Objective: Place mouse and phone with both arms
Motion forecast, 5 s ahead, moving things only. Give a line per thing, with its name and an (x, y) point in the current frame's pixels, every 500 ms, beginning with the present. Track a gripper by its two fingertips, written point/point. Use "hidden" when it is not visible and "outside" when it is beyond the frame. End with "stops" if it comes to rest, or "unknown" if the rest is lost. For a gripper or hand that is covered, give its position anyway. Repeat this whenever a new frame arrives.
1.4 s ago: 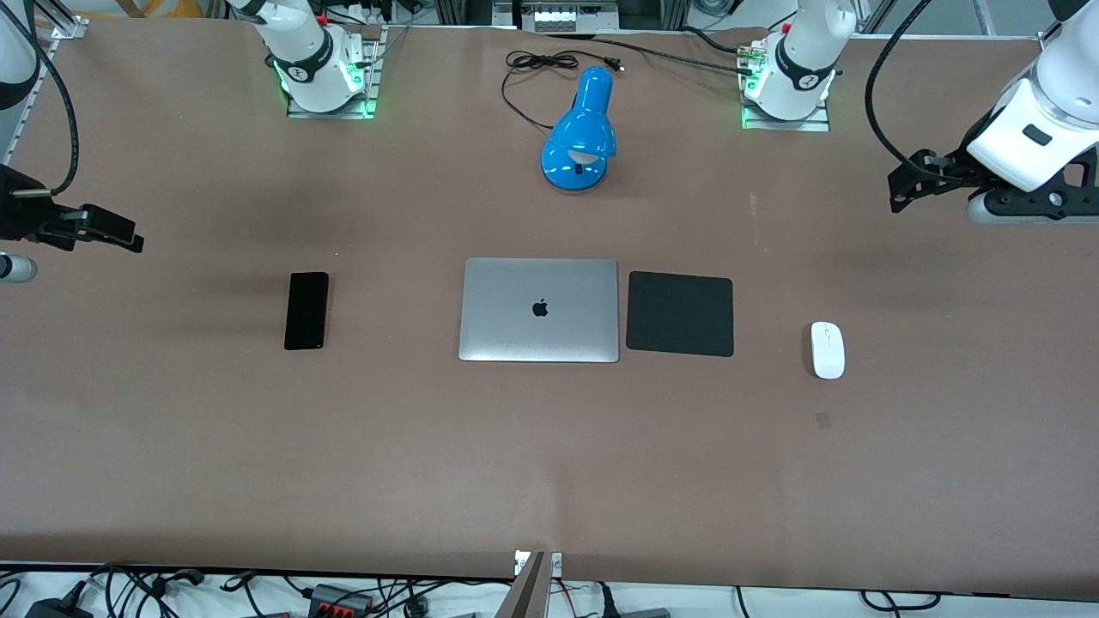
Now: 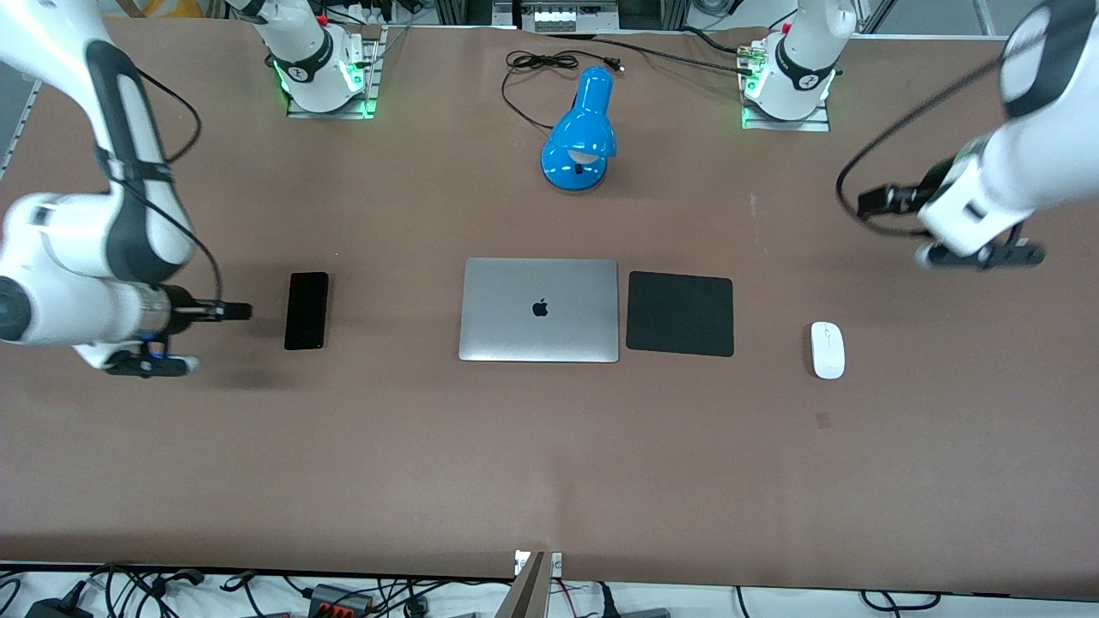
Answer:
black phone: (307, 311) (307, 311) (307, 311) (307, 311) (307, 311) (307, 311) (307, 311) (307, 311) (343, 318) (378, 324) (406, 319)
white computer mouse: (828, 350) (828, 350) (828, 350) (826, 350) (825, 349) (829, 348) (821, 344) (723, 315) (702, 316) (687, 318) (685, 319)
robot's left gripper: (863, 213)/(926, 211) (822, 328)/(872, 326) (801, 354)/(847, 354) (804, 361)/(848, 360) (804, 359)/(838, 358) (810, 357)/(838, 358) (810, 355)/(841, 357) (702, 325)/(734, 327) (674, 327)/(703, 326) (669, 325)/(697, 325) (665, 326)/(708, 325)
robot's right gripper: (204, 311)/(250, 312) (248, 314)/(292, 315) (273, 308)/(315, 312) (283, 307)/(324, 310) (285, 304)/(326, 307) (289, 304)/(330, 306) (294, 304)/(335, 306) (295, 303)/(335, 306) (300, 306)/(334, 308) (375, 315)/(410, 315) (395, 312)/(429, 314)

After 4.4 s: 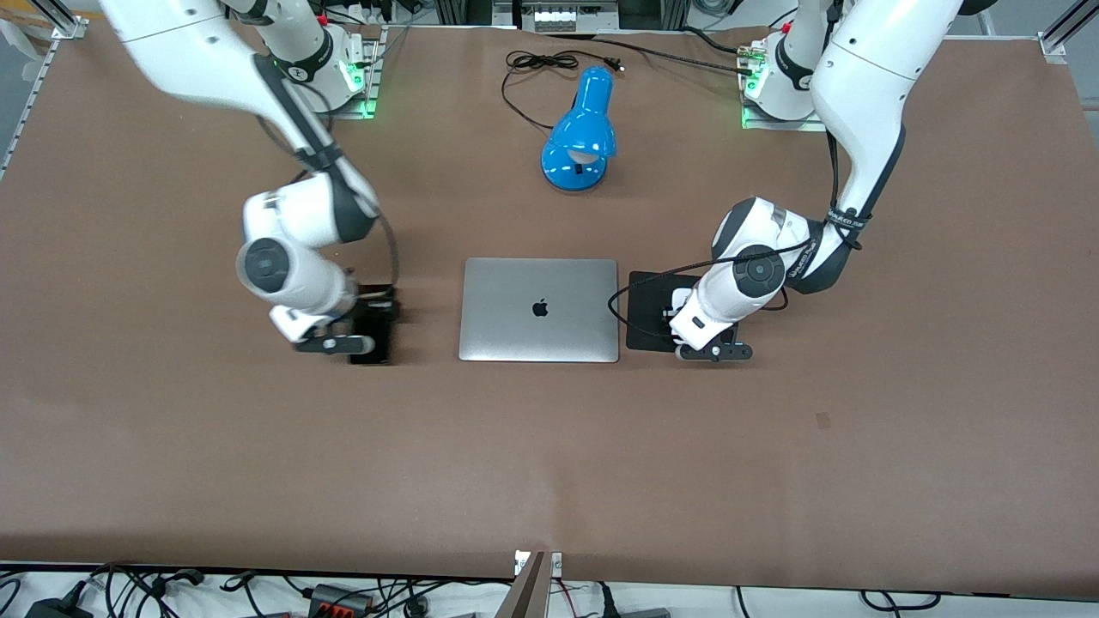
black phone: (373, 324) (405, 319) stops
robot's left gripper: (669, 325)/(697, 325) (664, 326)/(706, 324) (702, 329)/(750, 325) (795, 332)/(856, 336) (899, 308)/(972, 306) (897, 263)/(968, 261) (899, 232)/(968, 230) stops
robot's right gripper: (359, 317)/(394, 317) (393, 312)/(428, 313) (396, 313)/(431, 314) (372, 324)/(417, 327) (259, 259)/(312, 265) (176, 207)/(230, 205) (170, 200)/(224, 201) (108, 193)/(164, 197) (89, 229)/(149, 232) (83, 232)/(143, 235) (78, 233)/(138, 237)

